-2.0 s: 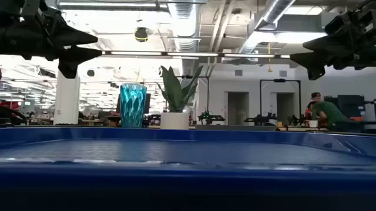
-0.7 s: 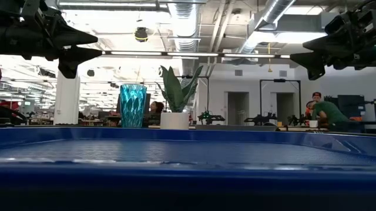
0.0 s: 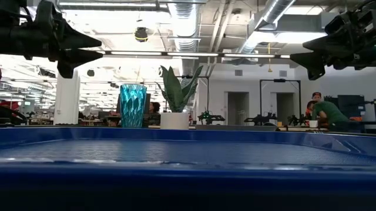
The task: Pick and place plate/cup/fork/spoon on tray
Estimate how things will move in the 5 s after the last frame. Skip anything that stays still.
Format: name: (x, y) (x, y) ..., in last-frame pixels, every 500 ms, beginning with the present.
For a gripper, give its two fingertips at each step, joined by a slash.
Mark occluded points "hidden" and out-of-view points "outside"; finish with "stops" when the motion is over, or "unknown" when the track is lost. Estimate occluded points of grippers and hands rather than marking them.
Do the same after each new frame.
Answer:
robot's left gripper: (103, 55)/(102, 45) (102, 59)/(103, 46) (100, 63)/(102, 50) (99, 65)/(101, 52) (96, 28)/(95, 14) (105, 8)/outside (110, 45)/(123, 36) (105, 58)/(121, 51) (106, 63)/(122, 56) (110, 65)/(126, 59) (113, 86)/(129, 83)
robot's right gripper: (303, 48)/(290, 61) (303, 48)/(290, 61) (293, 43)/(288, 65) (287, 51)/(286, 72) (295, 1)/(294, 21) (268, 24)/(279, 34) (268, 83)/(283, 86) (277, 105)/(294, 113) (269, 113)/(286, 122) (263, 81)/(278, 95) (260, 76)/(276, 90)

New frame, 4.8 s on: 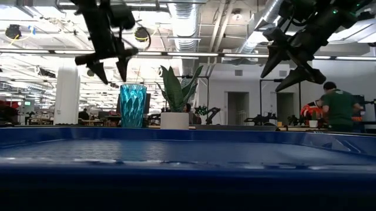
teal faceted cup: (133, 105) (134, 106) (135, 106) (135, 106) (132, 105) (138, 98) (150, 70) (137, 63) (117, 50) (106, 84) (107, 86)
robot's left gripper: (108, 84)/(124, 82) (118, 73)/(133, 69) (119, 86)/(135, 83) (117, 94)/(129, 93) (124, 100)/(125, 100) (127, 91)/(127, 91) (139, 66)/(139, 66) (127, 59)/(127, 59) (110, 51)/(110, 51) (100, 82)/(100, 81) (115, 65)/(122, 61)
robot's right gripper: (260, 76)/(275, 91) (261, 75)/(276, 90) (260, 75)/(276, 90) (260, 75)/(276, 90) (260, 75)/(276, 90) (240, 41)/(248, 61) (218, 20)/(226, 36) (194, 6)/(204, 23) (219, 7)/(229, 24) (226, 2)/(235, 21) (225, 1)/(234, 20)

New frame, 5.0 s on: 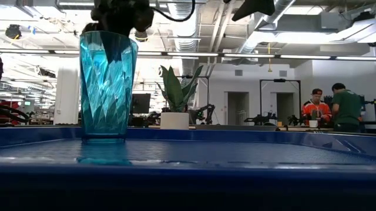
teal faceted cup: (107, 86) (107, 86) (107, 86) (107, 86) (111, 84) (123, 86) (109, 77) (115, 84) (108, 88) (103, 88) (98, 87)
robot's left gripper: (115, 65)/(122, 61) (112, 23)/(123, 13) outside outside outside outside stops
robot's right gripper: (225, 1)/(234, 20) outside/(200, 16) (144, 4)/(155, 33) (127, 32)/(144, 54) (123, 55)/(141, 73) (130, 64)/(135, 69) (129, 63)/(131, 66) (135, 69)/(137, 71) (132, 77)/(135, 79) (127, 68)/(135, 74) (119, 57)/(127, 65)

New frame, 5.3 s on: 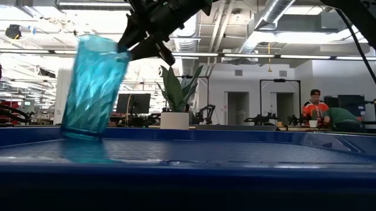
dark blue-grey plate: (236, 129) (236, 129) (236, 129) (236, 129) (236, 129) (236, 129) (235, 127) (225, 123) (241, 99) (267, 50) (216, 55)
robot's left gripper: outside outside (76, 10)/outside (93, 6)/outside (106, 21)/(120, 10) (110, 27)/(124, 18) (110, 27)/(123, 18) (107, 28)/(120, 20) stops
robot's right gripper: (114, 50)/(121, 59) (120, 37)/(127, 46) (205, 35)/(210, 39) (273, 84)/(286, 88) (266, 115)/(283, 120) (263, 137)/(280, 141) (267, 138)/(270, 139) (257, 125)/(257, 125) (272, 93)/(272, 94) (312, 74)/(313, 75) (290, 98)/(291, 99)

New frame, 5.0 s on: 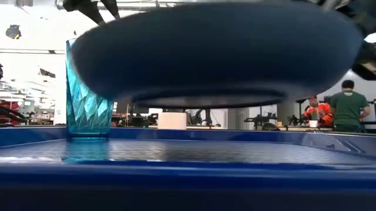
dark blue-grey plate: (216, 55) (138, 94) (88, 83) (88, 97) (92, 108) (95, 121) (97, 128) (97, 128) (97, 128) (88, 128) (85, 128)
robot's right gripper: (290, 98)/(291, 99) (249, 111)/(251, 112) (206, 116)/(207, 117) (203, 115)/(204, 116) (200, 114)/(207, 119) (195, 114)/(209, 122) (188, 79)/(211, 96) (261, 107)/(265, 110) (252, 118)/(253, 119) (222, 115)/(223, 116) (208, 116)/(209, 117)

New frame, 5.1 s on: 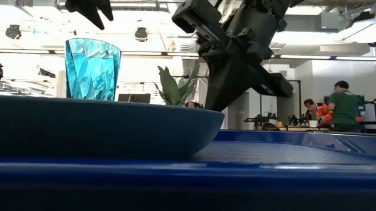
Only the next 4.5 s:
robot's left gripper: (104, 29)/(112, 21) (73, 13)/outside (65, 8)/outside (67, 9)/outside (70, 10)/outside (71, 10)/outside (75, 10)/outside (80, 17)/(89, 6) (81, 22)/(93, 12) (81, 23)/(93, 14)
robot's right gripper: (208, 114)/(209, 115) (244, 98)/(244, 99) (255, 111)/(256, 112) (223, 109)/(223, 110) (205, 112)/(205, 113) (278, 88)/(285, 92) outside outside outside outside

